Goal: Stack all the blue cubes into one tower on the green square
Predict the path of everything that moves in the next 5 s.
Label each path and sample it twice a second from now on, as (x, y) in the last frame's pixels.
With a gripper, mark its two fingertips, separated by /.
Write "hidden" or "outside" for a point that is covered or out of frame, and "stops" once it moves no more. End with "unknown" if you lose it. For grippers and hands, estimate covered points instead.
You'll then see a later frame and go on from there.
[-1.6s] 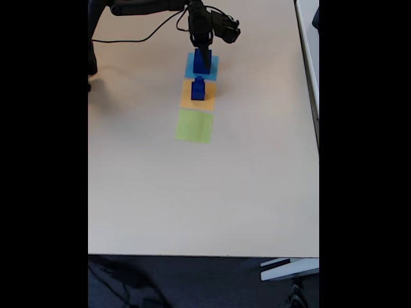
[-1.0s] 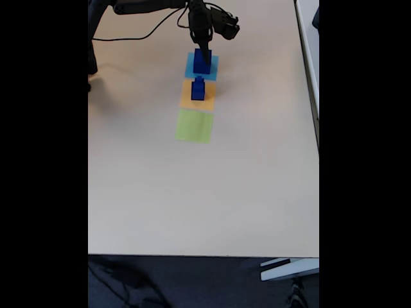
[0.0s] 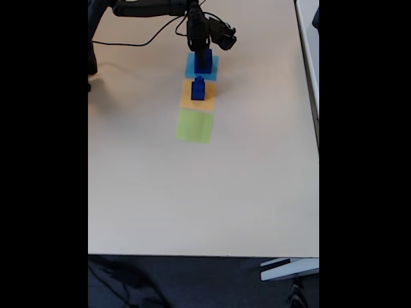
large blue cube: (204, 61) (207, 48) (207, 46) (203, 62) (199, 78) (197, 91) (197, 102) (196, 113) stops
gripper: (204, 56)/(204, 67) (207, 46)/(208, 58) (211, 18)/(214, 31) (204, 39)/(206, 52) (201, 65)/(202, 78) (198, 87)/(198, 100) (199, 102)/(199, 115) (196, 107)/(197, 120) stops

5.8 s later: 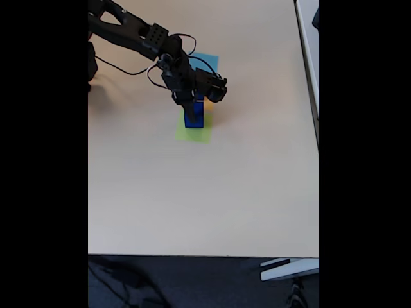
gripper: (196, 107)/(195, 120) (197, 107)/(196, 120) (197, 108)/(197, 121) (199, 108)/(199, 121) (198, 108)/(198, 123) (198, 108)/(197, 129) (198, 107)/(197, 132) (196, 107)/(196, 132) (197, 104)/(198, 130) (202, 84)/(204, 110) (215, 35)/(221, 58)

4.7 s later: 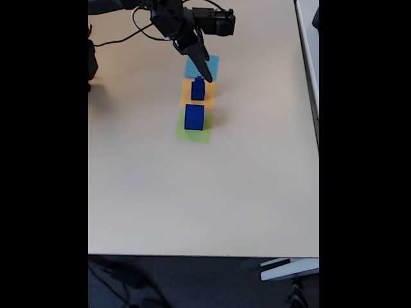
gripper: (210, 59)/(215, 82) (215, 32)/(221, 55) (220, 34)/(225, 54) (207, 49)/(211, 68) (206, 58)/(208, 74) (205, 63)/(207, 79) (205, 69)/(206, 84) (203, 73)/(204, 85) (202, 75)/(203, 86) (199, 75)/(200, 85) (198, 75)/(199, 84)

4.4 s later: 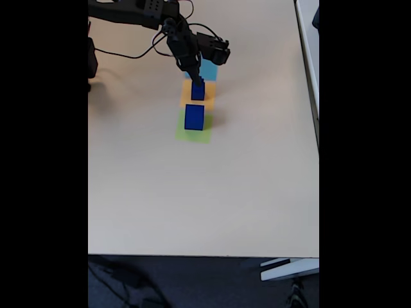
gripper: (200, 75)/(200, 85) (197, 76)/(198, 85) (199, 75)/(200, 84) (199, 76)/(200, 85) (199, 76)/(200, 83) (201, 77)/(202, 83) (201, 77)/(202, 81) (201, 77)/(201, 79) (201, 76)/(202, 78) (202, 81)/(202, 83) (201, 100)/(201, 102)

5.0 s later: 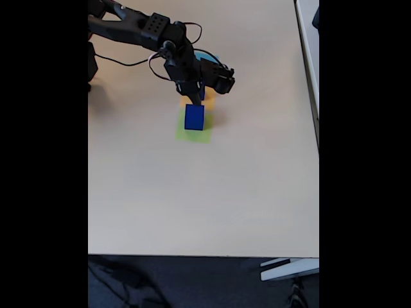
gripper: (201, 100)/(201, 102) (198, 104)/(198, 106) (197, 106)/(197, 108) (197, 108)/(196, 109) (197, 108)/(197, 110) (196, 108)/(196, 111) (197, 109)/(197, 115) (197, 108)/(197, 117) (201, 96)/(202, 112) (210, 67)/(209, 83) (212, 68)/(211, 83)

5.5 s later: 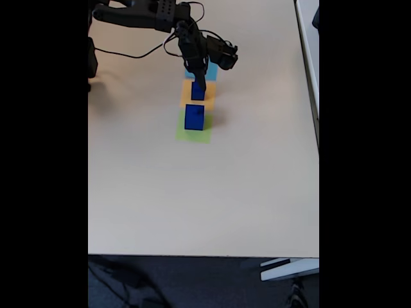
small blue cube: (199, 83) (199, 83) (199, 83) (199, 83) (198, 79) (196, 75) (201, 54) (204, 56) (206, 62) stops
gripper: (206, 75)/(206, 89) (205, 78)/(205, 91) (203, 79)/(203, 91) (202, 81)/(202, 91) (201, 81)/(202, 85) (199, 71)/(199, 76) (204, 52)/(204, 56) (207, 55)/(207, 59) (209, 59)/(209, 63) (206, 61)/(206, 66) (205, 62)/(205, 66)

